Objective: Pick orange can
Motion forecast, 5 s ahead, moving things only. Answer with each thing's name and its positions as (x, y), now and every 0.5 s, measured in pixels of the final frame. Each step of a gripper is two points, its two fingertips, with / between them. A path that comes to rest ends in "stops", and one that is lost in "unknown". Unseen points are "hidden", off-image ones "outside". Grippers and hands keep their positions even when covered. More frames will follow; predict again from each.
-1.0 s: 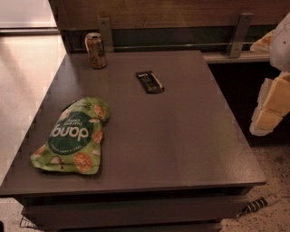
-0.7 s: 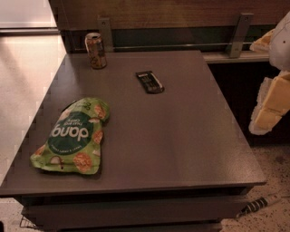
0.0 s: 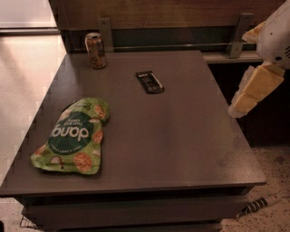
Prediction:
robot gripper: (233, 113)/(243, 38) (199, 88)/(224, 27) (170, 58)/(204, 10) (151, 38)/(189, 0) (142, 37)/(179, 0) (131, 38)/(168, 4) (119, 43)/(151, 15) (106, 48)/(135, 26) (99, 53)/(125, 33) (90, 56)/(116, 36) (84, 57)/(108, 38)

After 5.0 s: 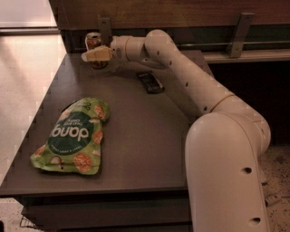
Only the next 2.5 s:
orange soda can: (96, 51) (96, 51) (96, 51) (94, 51) (94, 51) (96, 42)
robot gripper: (84, 57)/(108, 38) (85, 54)/(102, 41) (87, 52)/(96, 43) (86, 52)/(94, 44) (86, 52)/(93, 44) (87, 43)/(96, 35)

